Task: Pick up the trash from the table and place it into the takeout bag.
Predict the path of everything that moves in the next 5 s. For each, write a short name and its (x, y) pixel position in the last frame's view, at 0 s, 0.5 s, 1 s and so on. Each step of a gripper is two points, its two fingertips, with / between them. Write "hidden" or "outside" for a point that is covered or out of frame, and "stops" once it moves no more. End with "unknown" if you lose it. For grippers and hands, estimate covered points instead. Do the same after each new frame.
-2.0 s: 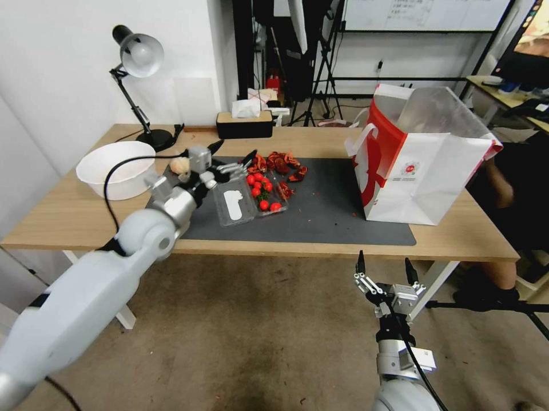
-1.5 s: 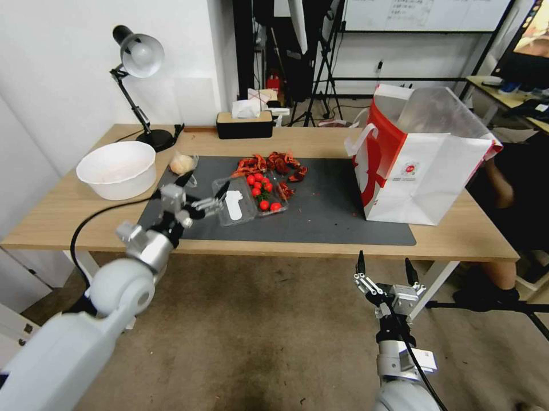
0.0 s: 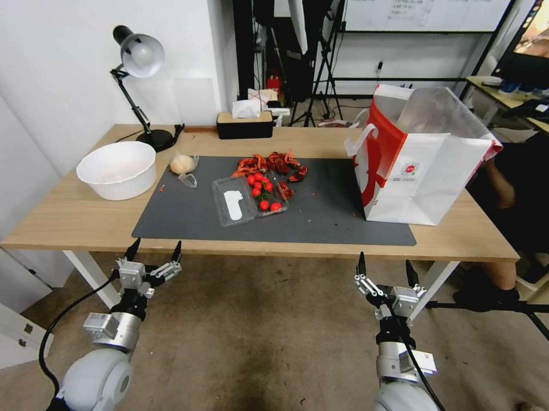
robot's left gripper: (141, 240)/(180, 242) (143, 242)/(181, 245) (145, 234)/(183, 238) (163, 197)/(198, 200) (165, 171)/(196, 169) (175, 167)/(205, 165) (174, 165)/(205, 164) (172, 164)/(202, 163) (171, 163)/(201, 161) (172, 162)/(193, 161) (180, 163)/(186, 162)

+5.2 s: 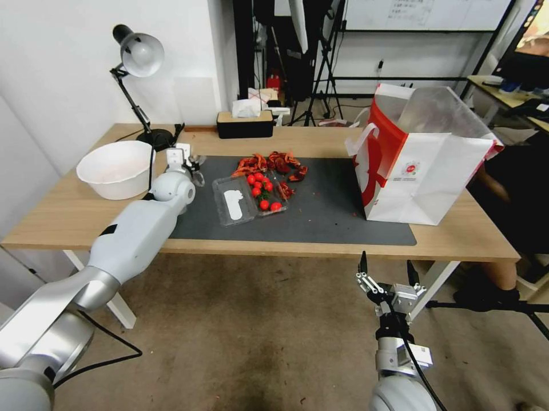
bun in clear plastic bag: (189, 162) (249, 117) (326, 87) (401, 82) (431, 92) (425, 104) hidden hidden hidden hidden hidden
robot's left gripper: (189, 155)/(191, 155) (248, 118)/(250, 118) (308, 93)/(310, 93) (364, 82)/(366, 83) (431, 93)/(433, 95) (416, 95)/(431, 103) (401, 82)/(435, 99) (323, 85)/(353, 96) (271, 110)/(299, 119) (231, 126)/(258, 135) (193, 150)/(221, 157)

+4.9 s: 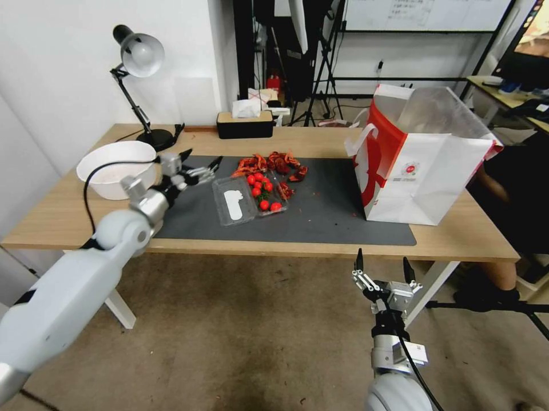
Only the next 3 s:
robot's left gripper: (198, 146)/(226, 153) (173, 175)/(203, 182) (156, 192)/(190, 199) (132, 215)/(169, 220) (124, 236)/(162, 240) (123, 245)/(161, 249) (123, 244)/(162, 249)

